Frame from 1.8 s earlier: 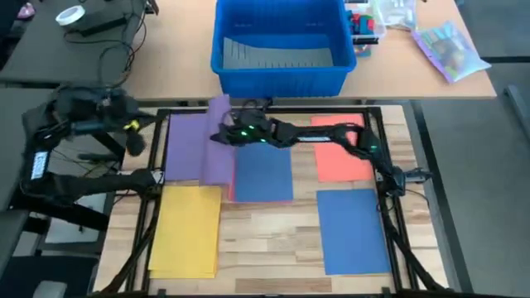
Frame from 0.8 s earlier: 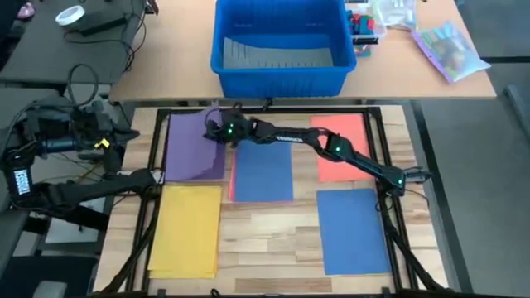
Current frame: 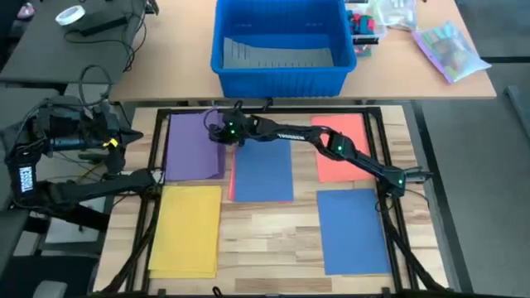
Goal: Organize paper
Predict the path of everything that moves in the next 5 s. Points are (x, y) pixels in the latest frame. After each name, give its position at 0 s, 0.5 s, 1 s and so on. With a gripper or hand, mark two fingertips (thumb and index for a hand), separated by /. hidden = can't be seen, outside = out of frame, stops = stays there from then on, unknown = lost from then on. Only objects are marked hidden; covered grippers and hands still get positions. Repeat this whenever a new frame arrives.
left gripper: (144, 137)/(142, 134) (149, 138)/(148, 135) (152, 139)/(150, 136) (152, 139)/(150, 136) (152, 138)/(151, 135) (153, 137)/(152, 133) (175, 132)/(175, 128) (217, 138)/(218, 133) (238, 160)/(238, 155) (246, 170)/(246, 165) (249, 174)/(249, 169)
right gripper: (209, 136)/(210, 127) (214, 136)/(214, 125) (220, 148)/(217, 139) (227, 165)/(223, 158) (230, 169)/(227, 161) (230, 164)/(226, 156) (246, 155)/(242, 148) (277, 158)/(272, 150) (285, 172)/(281, 164) (281, 170)/(279, 161) (280, 172)/(277, 163)

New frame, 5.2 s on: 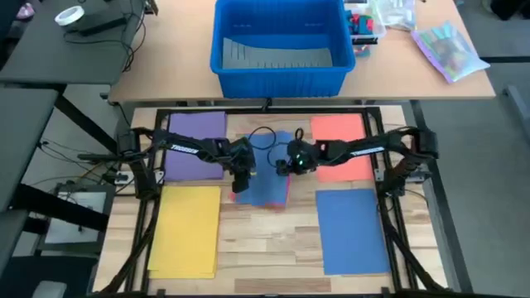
blue paper sheet: (263, 168) (264, 167) (264, 168) (263, 168) (263, 168) (263, 167) (264, 168) (264, 168) (271, 171) (305, 195) (340, 221)
left gripper: (249, 175)/(250, 170) (250, 175)/(251, 170) (250, 175)/(251, 170) (250, 175)/(251, 170) (250, 175)/(251, 170) (250, 175)/(251, 170) (250, 175)/(251, 170) (249, 175)/(250, 170) (241, 169)/(242, 164) (220, 163)/(221, 158) (209, 162)/(209, 157)
right gripper: (279, 173)/(277, 165) (278, 172)/(277, 164) (279, 174)/(276, 165) (279, 175)/(275, 167) (278, 177)/(275, 169) (278, 179)/(274, 171) (276, 180)/(272, 173) (271, 179)/(269, 173) (279, 178)/(278, 175) (311, 201)/(309, 198) (342, 229)/(339, 227)

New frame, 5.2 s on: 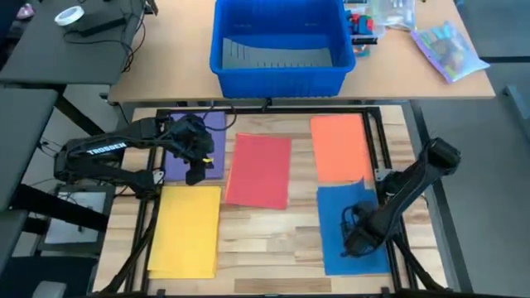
blue paper sheet: (351, 228) (350, 235) (350, 238) stops
grey slotted divider: (277, 58) (277, 58) (277, 58) (277, 53) (286, 37) (280, 20) (248, 8) (276, 17) (277, 63) stops
left gripper: (208, 162)/(209, 157) (206, 164)/(207, 159) (206, 164)/(207, 159) (206, 164)/(207, 159) (206, 164)/(207, 159) (206, 164)/(207, 159) (205, 166)/(205, 161) (205, 166)/(205, 161) (212, 163)/(213, 158) (236, 157)/(237, 152) (252, 162)/(253, 157)
right gripper: (351, 238)/(349, 236) (348, 246)/(346, 244) (348, 249)/(344, 246) (354, 253)/(348, 247) (327, 246)/(323, 238) (306, 242)/(303, 233) (306, 246)/(302, 237) (308, 248)/(305, 239) (287, 229)/(284, 220) (287, 175)/(285, 166) (285, 168)/(284, 159)
hand on the left: outside outside outside (263, 40)/(256, 36) outside outside outside outside (273, 10)/(270, 5) outside outside

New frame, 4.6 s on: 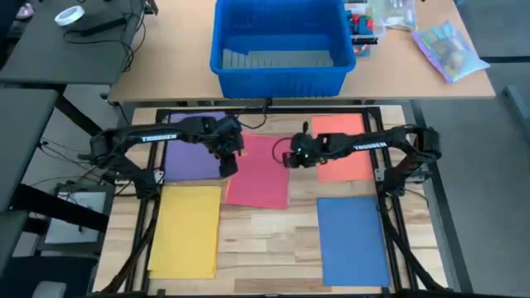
red paper sheet: (259, 171) (259, 171) (258, 171) (258, 171) (272, 160) (281, 148) (278, 141) (277, 141) (277, 145) stops
orange-topped paper stack: (258, 171) (258, 171) (258, 171) (258, 171) (256, 171) (255, 171) (256, 180) (259, 199) (261, 207) (262, 209) (263, 220)
left gripper: (241, 156)/(242, 151) (255, 163)/(256, 158) (257, 165)/(258, 160) (257, 165)/(258, 160) (253, 157)/(254, 152) (250, 160)/(250, 155) (250, 182)/(250, 177) (251, 201)/(251, 196) (248, 223)/(250, 218) (252, 226)/(252, 221) (253, 228)/(253, 223)
right gripper: (287, 165)/(286, 156) (284, 169)/(283, 160) (280, 172)/(279, 164) (276, 170)/(275, 166) (286, 156)/(285, 153) (293, 141)/(292, 137) (290, 133)/(290, 130) (289, 134)/(289, 131) (287, 140)/(287, 137) stops
hand on the right: outside outside (440, 12)/(446, 18) (477, 43)/(484, 49) outside outside outside outside outside outside outside

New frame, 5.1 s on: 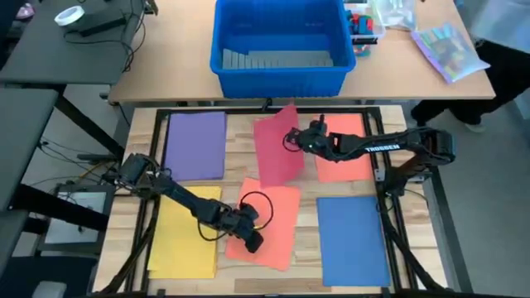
red paper sheet: (278, 147) (280, 144) (267, 145) (258, 146) (259, 147) (264, 147) (268, 147) stops
clear plastic container: (507, 20) (495, 50) hidden hidden hidden hidden (477, 36) hidden hidden hidden hidden
right gripper: (287, 142)/(287, 138) (288, 141)/(288, 137) (283, 147)/(283, 143) (279, 155)/(278, 152) (279, 172)/(276, 167) (282, 175)/(279, 168) (286, 178)/(283, 171) (296, 204)/(293, 196) (297, 232)/(294, 223) (293, 239)/(291, 229) (292, 234)/(289, 225)
hand on the left: outside (470, 19)/(479, 22) outside outside outside outside (455, 7)/(466, 12) outside outside outside outside
hand on the right: outside outside outside outside outside outside outside (478, 49)/(473, 58) (466, 18)/(466, 26) outside outside

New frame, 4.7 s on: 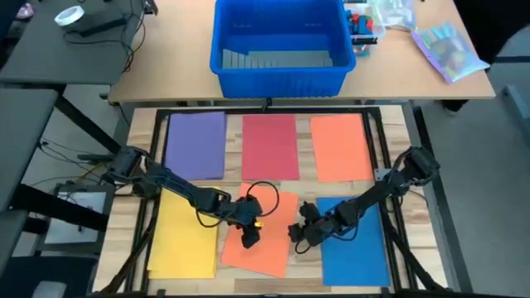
clear plastic container: hidden hidden hidden hidden hidden hidden (451, 5) (441, 4) (436, 2) stops
clear plastic bag: (394, 11) (394, 11) (394, 11) (394, 11) (394, 11) (394, 11) (394, 11) (393, 9) (388, 1) hidden hidden
right gripper: (293, 238)/(291, 228) (291, 232)/(289, 223) (289, 227)/(287, 218) (287, 225)/(285, 216) (285, 228)/(282, 219) (286, 238)/(283, 228) (282, 241)/(283, 231) (277, 239)/(281, 228) (274, 241)/(280, 230) (279, 234)/(284, 224) (288, 222)/(290, 212)
hand on the right: outside outside outside outside outside outside (484, 2)/(490, 6) (469, 3)/(474, 4) (465, 2)/(470, 3) outside outside

